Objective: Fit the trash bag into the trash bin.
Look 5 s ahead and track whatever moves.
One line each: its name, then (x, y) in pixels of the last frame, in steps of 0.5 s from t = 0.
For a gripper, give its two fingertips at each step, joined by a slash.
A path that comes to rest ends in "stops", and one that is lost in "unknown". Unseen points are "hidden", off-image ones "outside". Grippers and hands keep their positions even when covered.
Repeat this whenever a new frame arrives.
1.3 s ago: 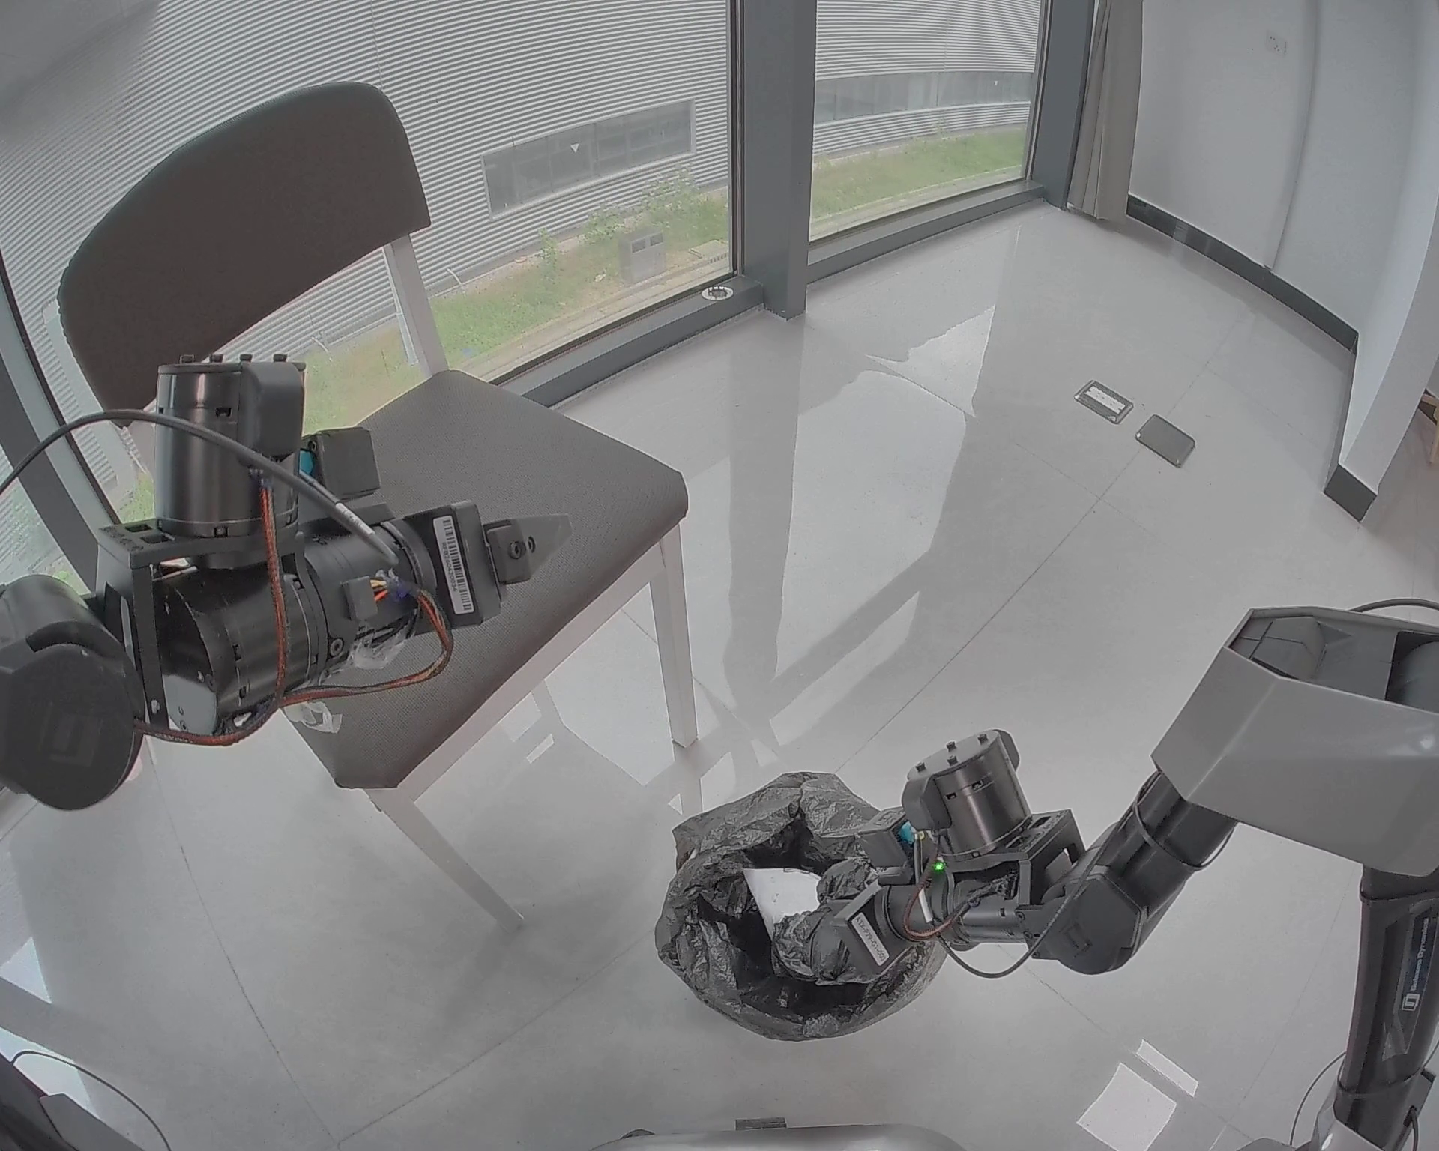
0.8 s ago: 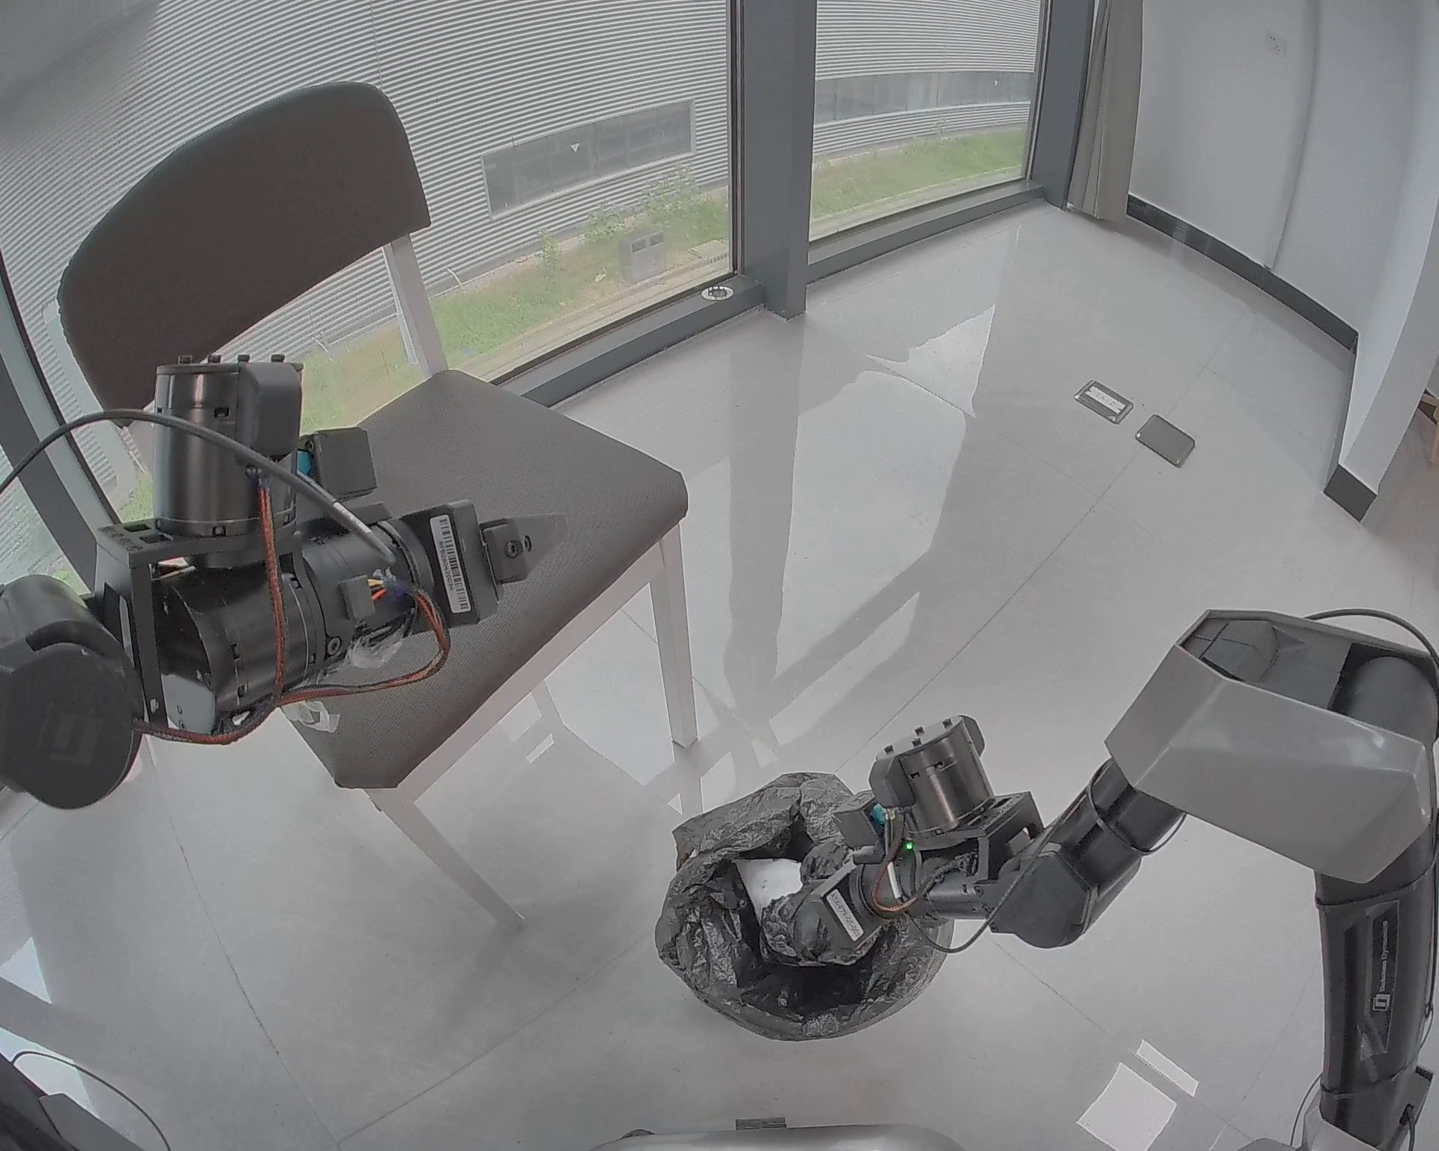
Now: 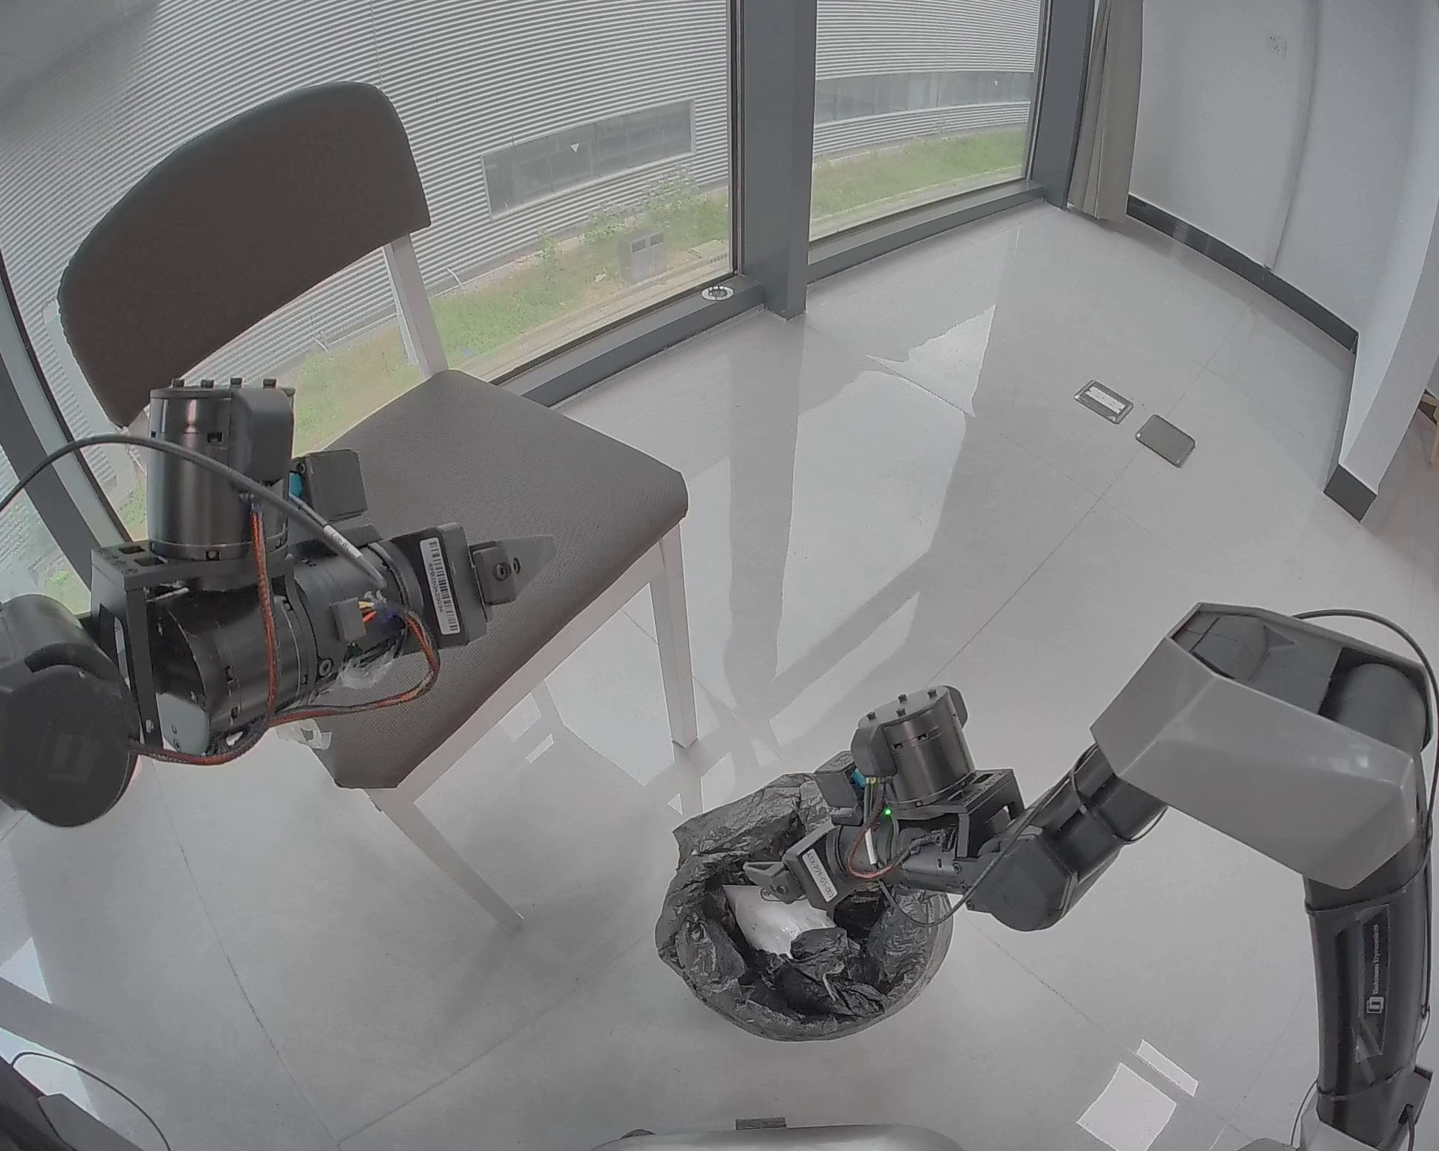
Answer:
robot's left gripper: (408, 577)/(543, 554) (326, 562)/(457, 537) (101, 556)/(218, 534) outside outside outside outside outside outside outside (63, 959)/(167, 1020)
robot's right gripper: (759, 850)/(847, 792) (883, 704)/(989, 656) (1201, 603)/(1305, 575) outside (1438, 990)/outside (1399, 921)/outside (1361, 954)/(1437, 907) stops

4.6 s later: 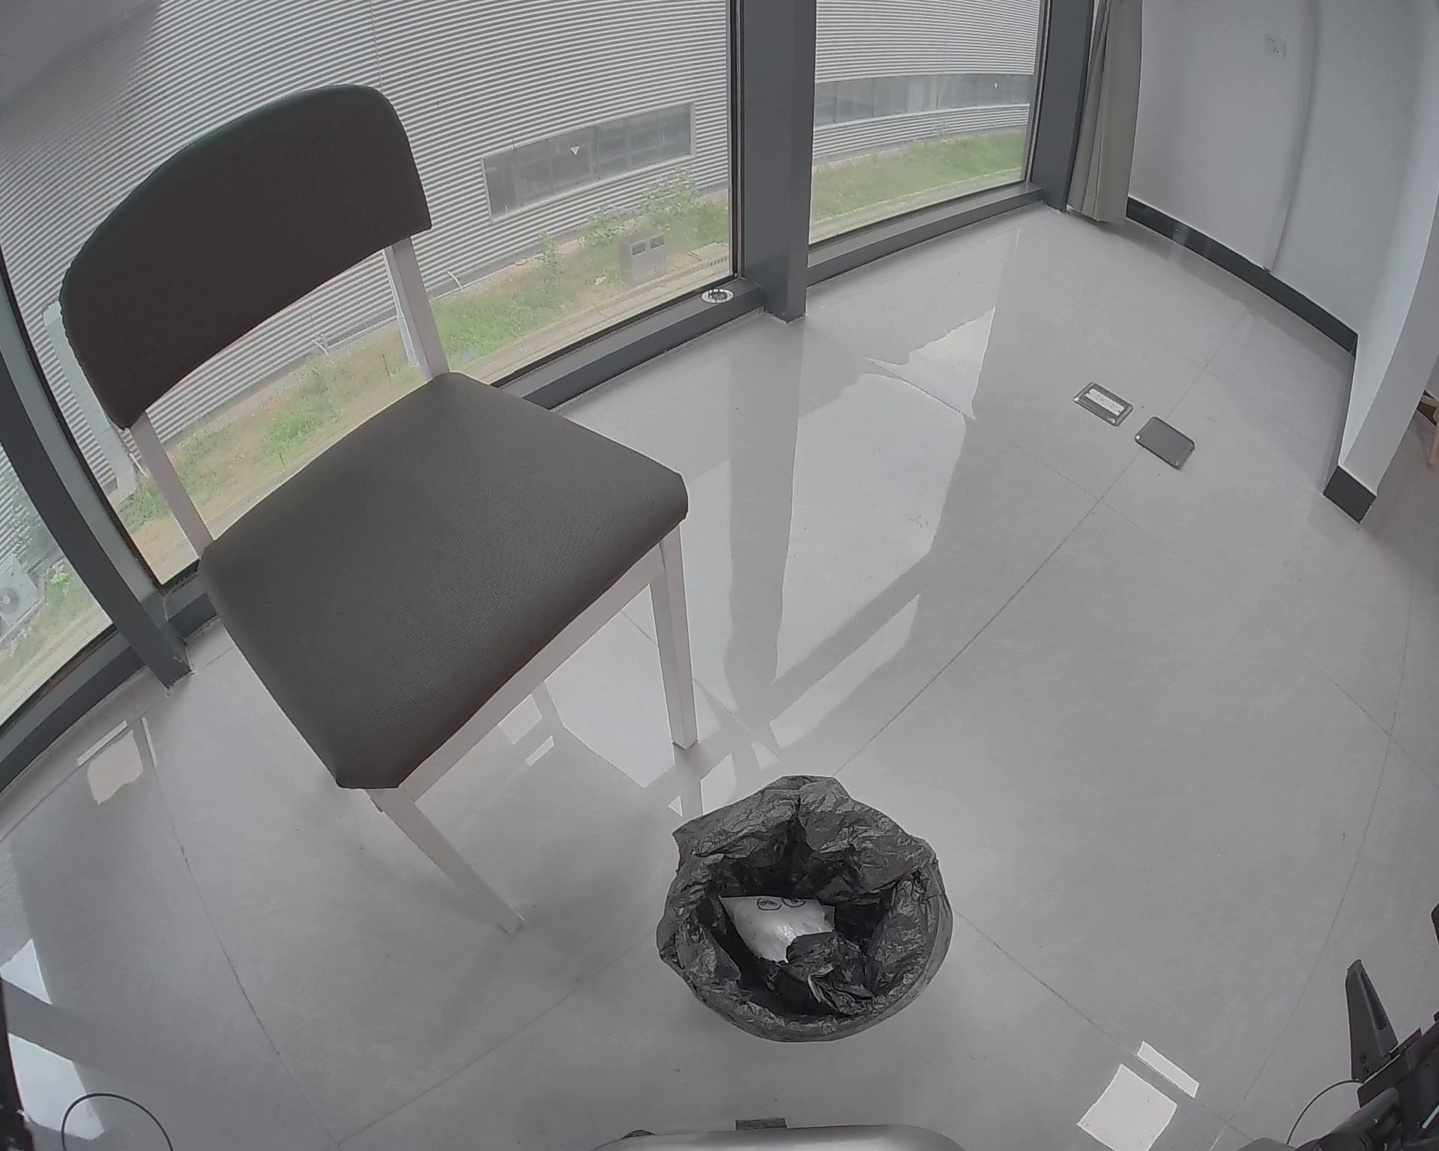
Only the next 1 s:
robot's left gripper: outside (76, 966)/(181, 1029) (77, 969)/(182, 1027)

